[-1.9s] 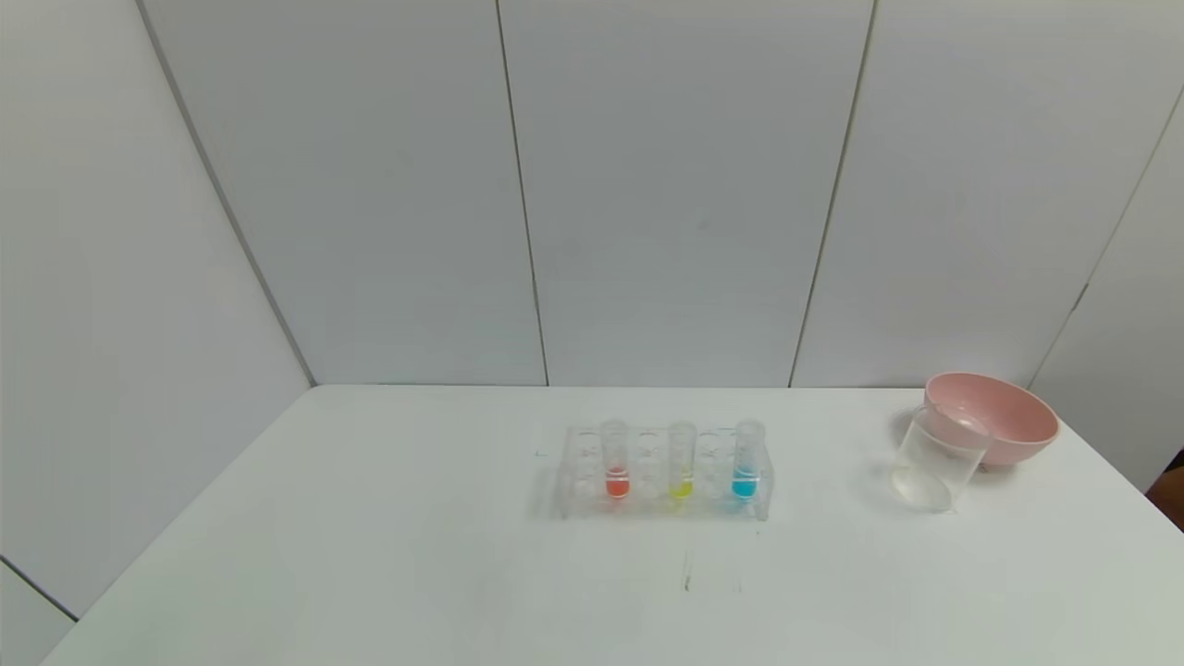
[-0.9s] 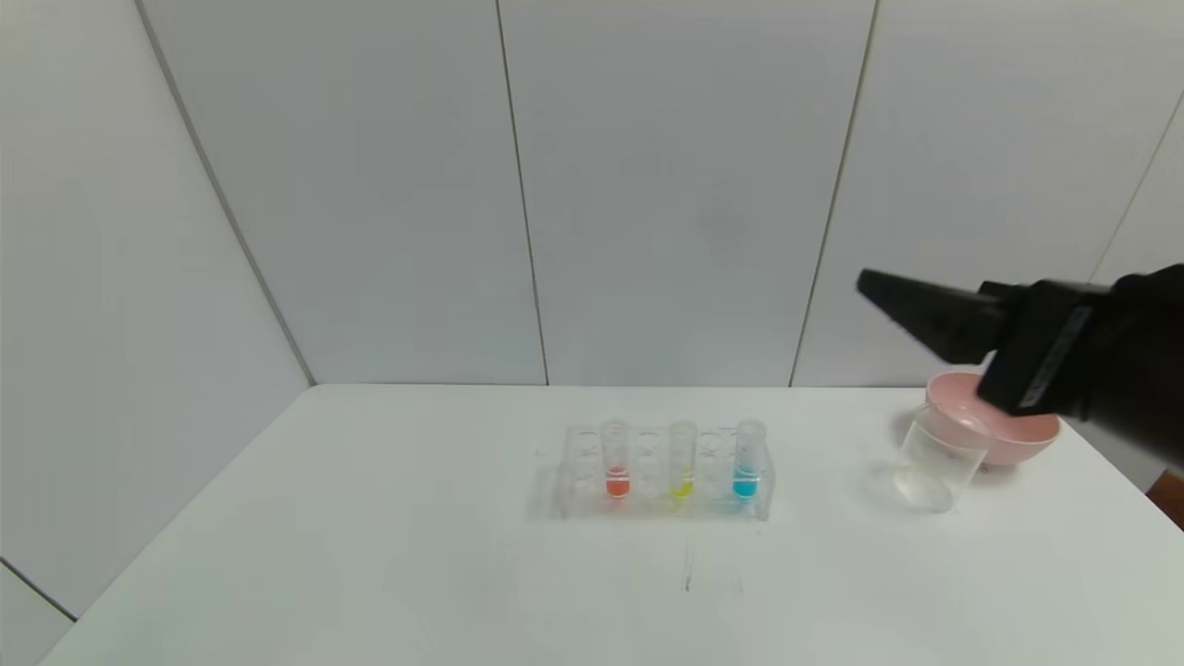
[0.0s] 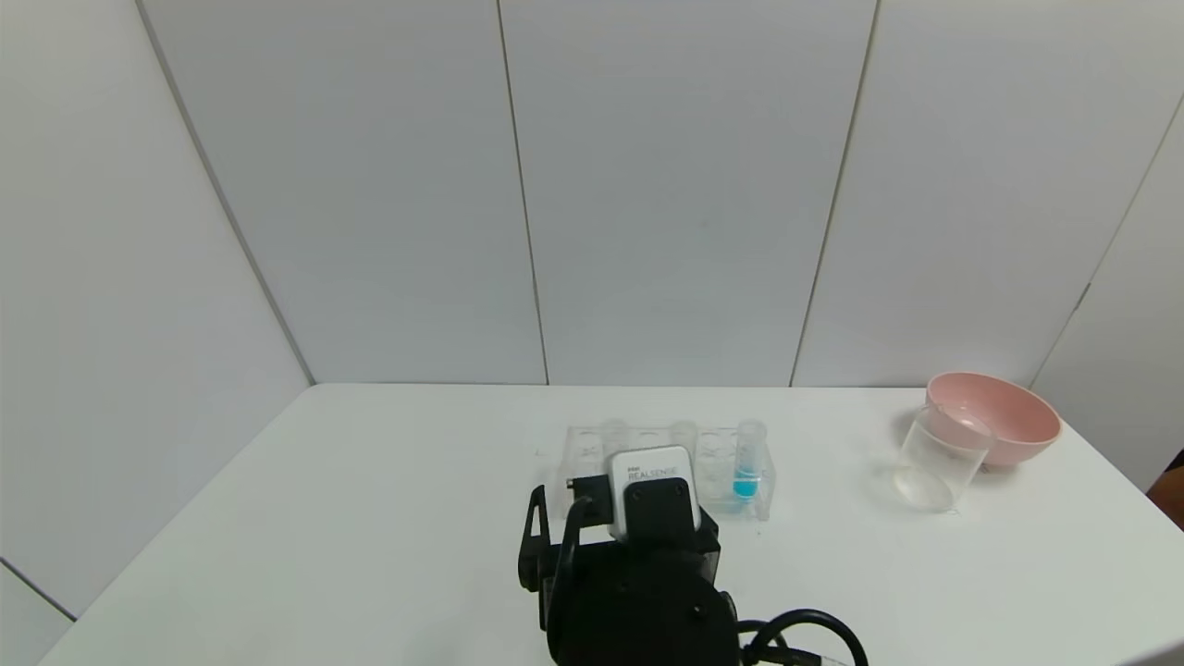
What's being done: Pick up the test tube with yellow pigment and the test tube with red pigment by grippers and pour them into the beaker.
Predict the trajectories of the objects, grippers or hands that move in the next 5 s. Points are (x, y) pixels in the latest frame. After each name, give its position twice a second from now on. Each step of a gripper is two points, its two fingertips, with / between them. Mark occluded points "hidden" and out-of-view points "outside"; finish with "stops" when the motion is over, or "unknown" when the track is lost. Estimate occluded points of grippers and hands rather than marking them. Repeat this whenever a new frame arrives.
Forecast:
test tube with red pigment: (616, 461) (616, 461) hidden hidden hidden hidden hidden (960, 270) (1079, 311) (1086, 318) (1059, 324)
robot's right gripper: (549, 492)/(670, 480) (563, 467)/(659, 465) (578, 451)/(662, 452) (600, 451)/(642, 451) (612, 445)/(634, 445) (615, 406)/(639, 406) (680, 302)/(707, 304) (914, 258)/(941, 259) (1061, 305)/(1083, 301) (1081, 323)/(1103, 311) (1046, 326)/(1066, 310)

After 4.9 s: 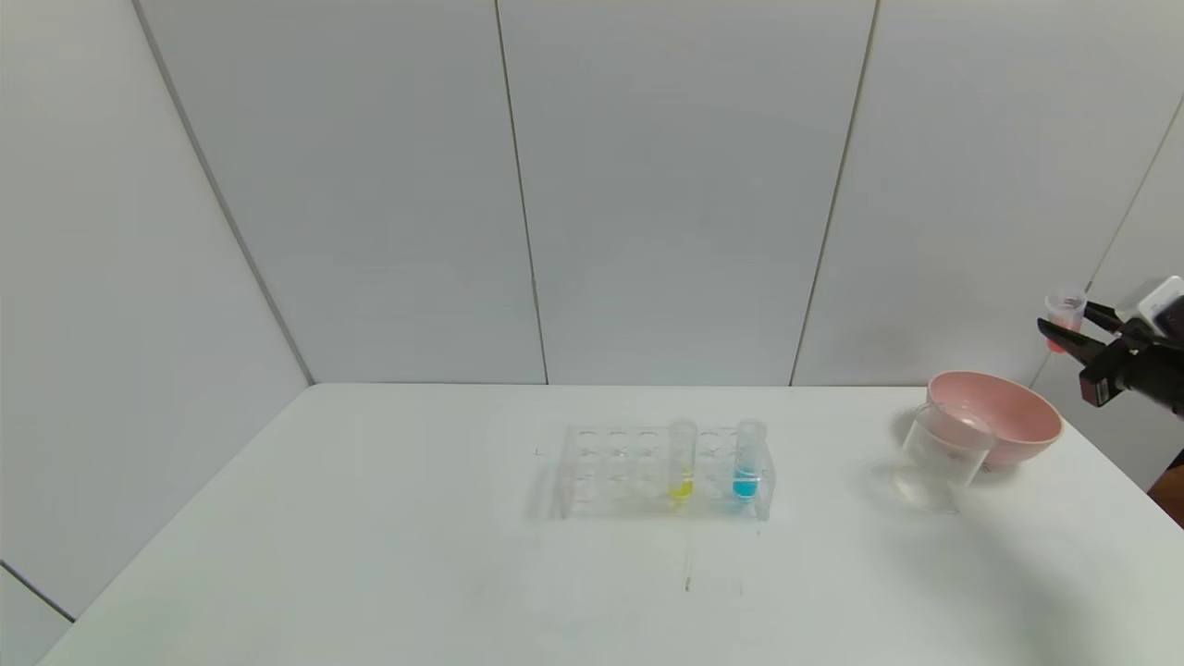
test tube with red pigment: (1062, 320) (1039, 346) (1032, 352) (1025, 356) (1017, 360) (1010, 364) (1010, 364) (1010, 363) (1010, 363) (1010, 363) (1017, 338)
robot's right gripper: (1050, 323)/(1071, 308) (1028, 357)/(1045, 338) (1020, 359)/(1034, 338) (1007, 365)/(1019, 344) (1009, 370)/(1019, 350) (1000, 372)/(1009, 352) (999, 372)/(1007, 352) (999, 371)/(1008, 352) (998, 372)/(1005, 353) (998, 375)/(1005, 355) (1000, 348)/(1014, 328)

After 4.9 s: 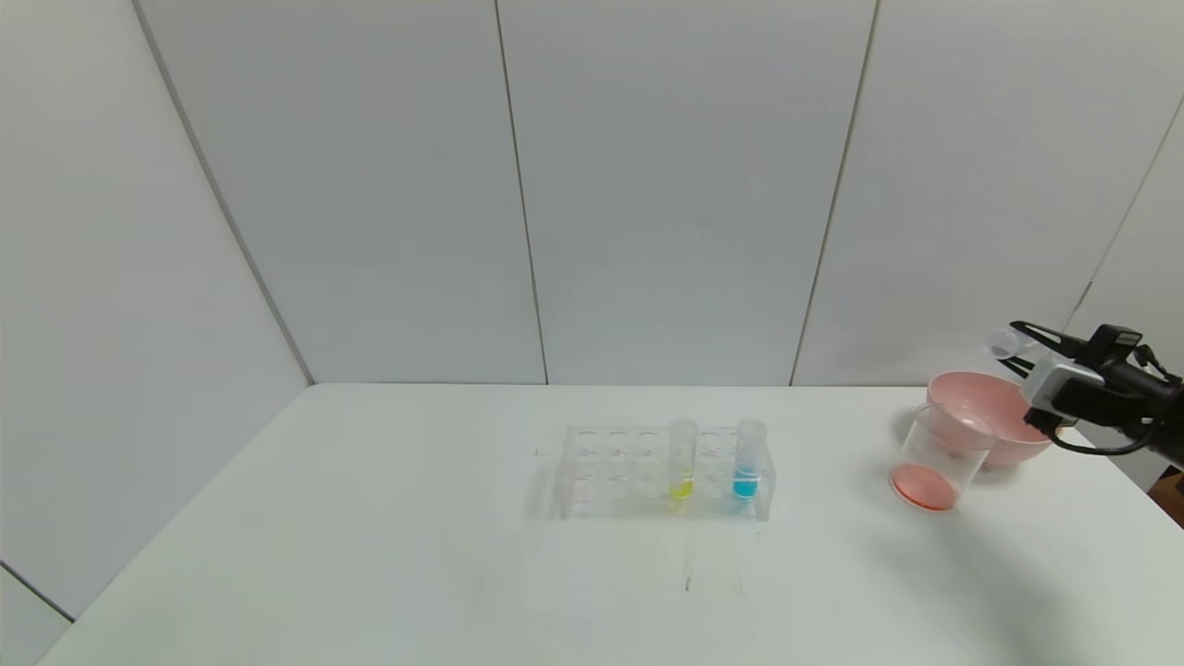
test tube with red pigment: (1014, 344) (1035, 301) (1009, 352) (982, 407) (980, 415) stops
robot's right gripper: (1000, 356)/(1013, 336) (1014, 305)/(1037, 293) (1004, 317)/(1024, 312) (997, 337)/(1035, 331) (997, 344)/(1058, 334) (995, 292)/(1062, 289) (868, 379)/(951, 384) (797, 562)/(902, 532) (672, 578)/(779, 543) (659, 495)/(754, 482) (649, 480)/(736, 472)

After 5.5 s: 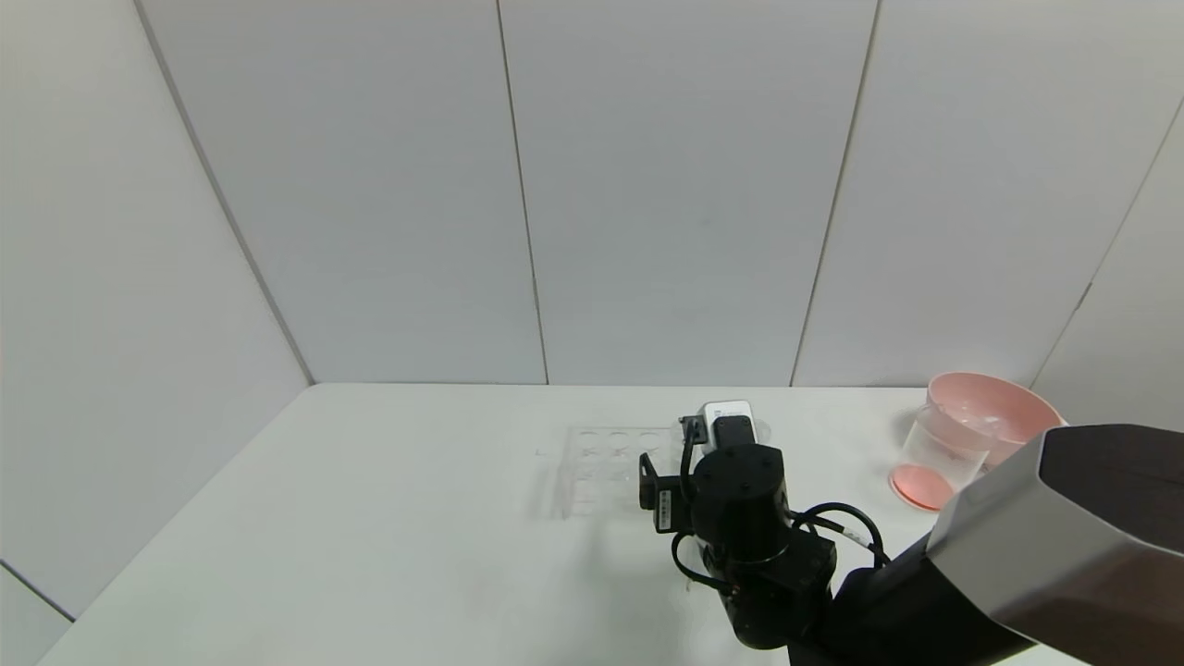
test tube with yellow pigment: (683, 461) (683, 461) (684, 458) (693, 433) (707, 392) (798, 344) (941, 290) (1038, 297) (1057, 328) (1035, 348) (1039, 342)
robot's right gripper: (653, 457)/(736, 452) (663, 452)/(721, 449) (680, 449)/(702, 448) (682, 437)/(704, 436) (685, 385)/(708, 383) (787, 298)/(813, 297) (934, 272)/(960, 270) (1059, 290)/(1084, 284) (1045, 334)/(1068, 321) (1024, 356)/(1043, 339) (1026, 353)/(1043, 333)

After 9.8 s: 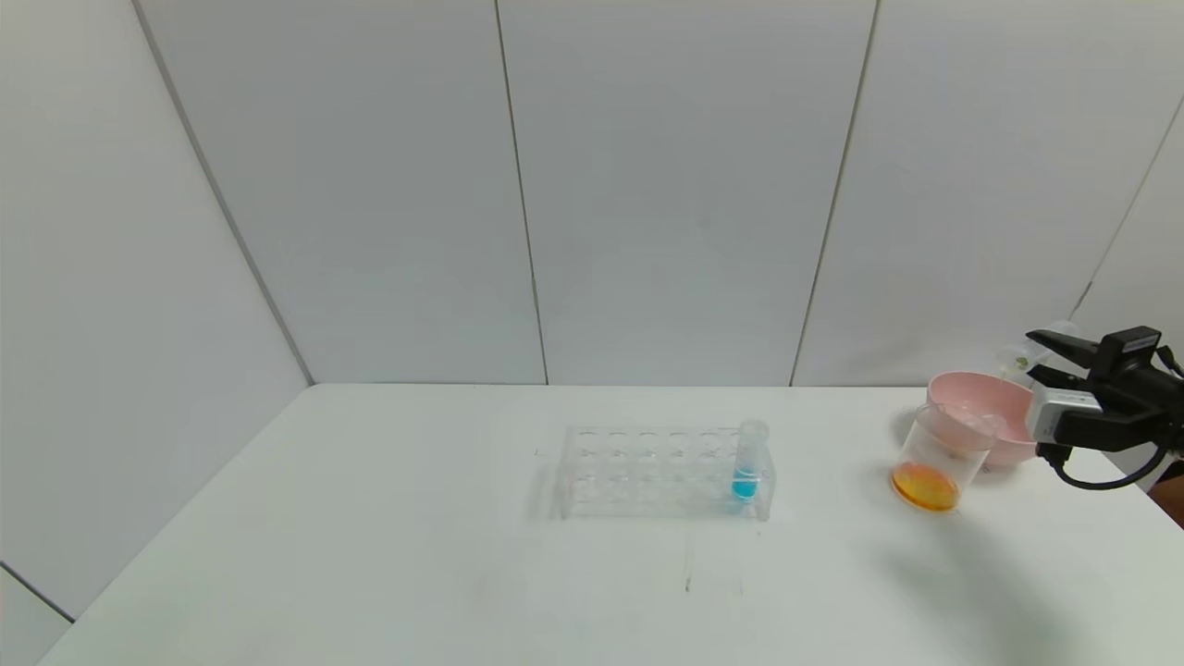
test tube with yellow pigment: (1036, 350) (1026, 348) (1021, 348) (1023, 360) (1024, 372) (1021, 386) (1001, 412) (989, 422) stops
robot's right gripper: (1027, 361)/(1034, 340) (1020, 359)/(1026, 338) (1015, 360)/(1021, 340) (1008, 339)/(1025, 321) (1002, 356)/(1022, 349) (1026, 379)/(1047, 374) (1014, 390)/(1051, 381) (998, 368)/(1061, 351) (1121, 238)/outside outside outside

